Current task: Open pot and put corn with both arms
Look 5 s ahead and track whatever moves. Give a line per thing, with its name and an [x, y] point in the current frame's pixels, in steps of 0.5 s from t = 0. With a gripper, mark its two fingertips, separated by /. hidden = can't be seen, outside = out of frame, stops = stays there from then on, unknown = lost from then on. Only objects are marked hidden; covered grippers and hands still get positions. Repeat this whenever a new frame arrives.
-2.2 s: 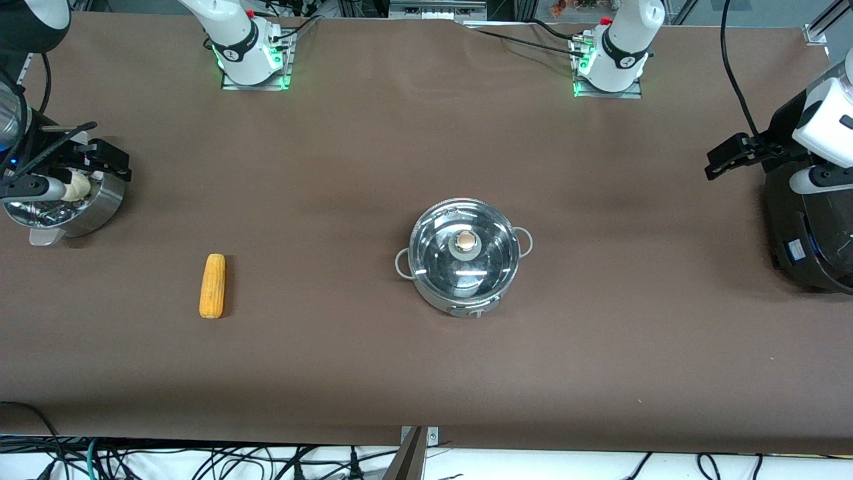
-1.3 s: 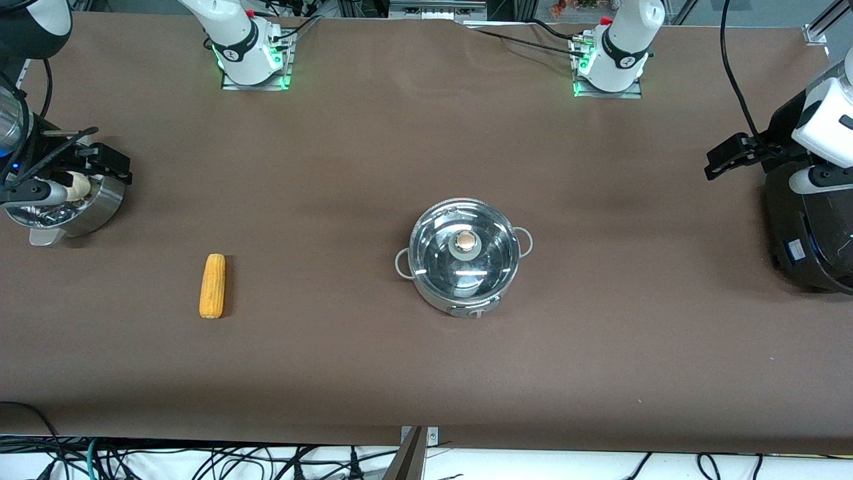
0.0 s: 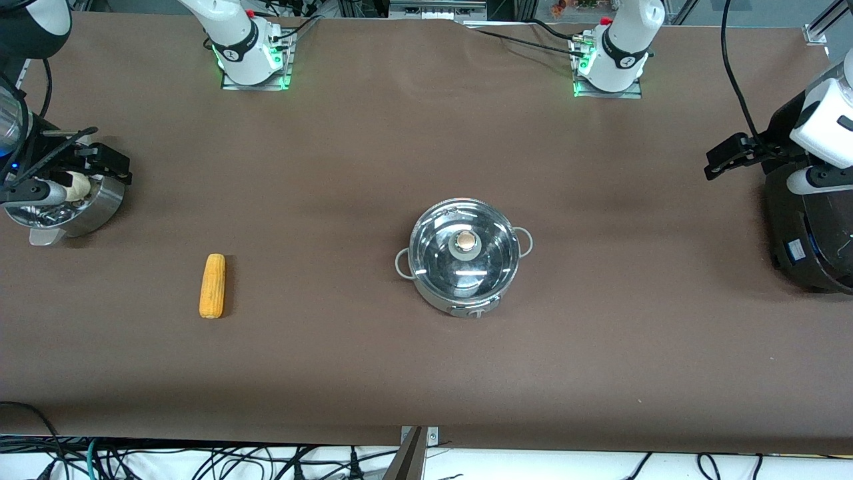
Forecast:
robot's left gripper: [708, 175]/[761, 169] [709, 173]/[763, 170] [710, 174]/[765, 170] [685, 196]/[736, 193] [661, 192]/[711, 190] [561, 194]/[609, 190] [488, 221]/[532, 212] [447, 229]/[487, 218] [439, 236]/[478, 228] [444, 247]/[483, 239] [447, 251]/[486, 244]
robot's right gripper: [73, 182]/[126, 180] [72, 182]/[126, 180] [71, 183]/[125, 181] [84, 197]/[136, 196] [117, 233]/[164, 230] [157, 264]/[198, 261] [182, 279]/[219, 276] [194, 288]/[230, 285] [205, 289]/[229, 287] [208, 288]/[225, 287] [194, 289]/[207, 287]

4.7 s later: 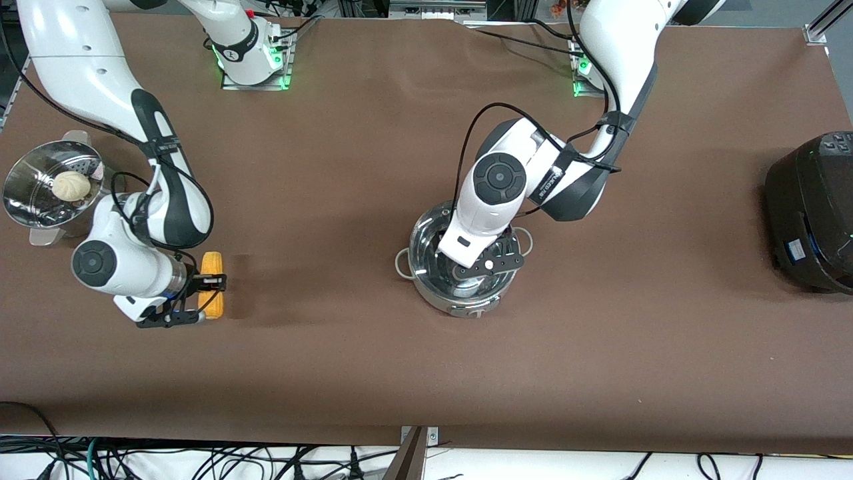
yellow corn cob: [212, 285] [193, 283] [156, 269] [117, 247] [108, 240] [177, 245] [285, 261] [367, 267] [421, 263] [450, 258] [462, 259]
glass pot lid with knob: [464, 248] [464, 248] [464, 248] [464, 248] [484, 242] [556, 253] [627, 257] [645, 260] [636, 255] stops
robot's left gripper: [447, 250]/[486, 243] [448, 250]/[483, 244] [450, 248]/[479, 243] [454, 247]/[475, 244] [471, 234]/[493, 230] [541, 246]/[565, 243] [630, 256]/[653, 257] [642, 256]/[663, 258] [635, 251]/[654, 253] [629, 247]/[647, 249] [629, 247]/[662, 249]
robot's right gripper: [204, 288]/[221, 287] [187, 287]/[201, 285] [154, 271]/[168, 270] [110, 248]/[126, 247] [106, 243]/[123, 242] [157, 249]/[174, 247] [283, 266]/[299, 264] [363, 271]/[378, 270] [417, 267]/[432, 266] [449, 259]/[462, 258] [457, 263]/[470, 262]

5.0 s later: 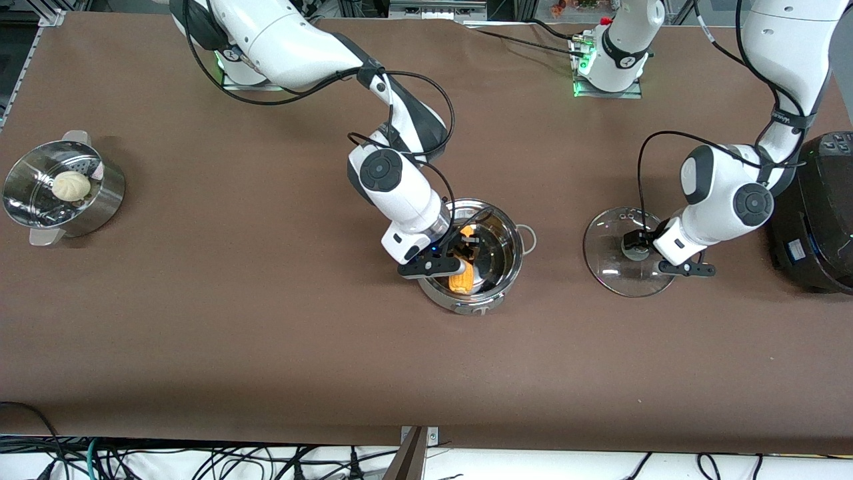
robot's left gripper: [629, 247]/[663, 250] [670, 250]/[710, 251] [725, 204]/[776, 203] [758, 198]/[815, 194] [726, 197]/[781, 191] [730, 197]/[785, 190] [732, 195]/[787, 188] stops
robot's right gripper: [457, 263]/[470, 262] [465, 255]/[481, 254] [447, 257]/[484, 254] [364, 257]/[408, 254] [235, 244]/[279, 247] [124, 233]/[170, 243] [57, 218]/[102, 237] [46, 185]/[90, 201] [71, 154]/[121, 164] [81, 154]/[132, 162] [82, 165]/[133, 173]

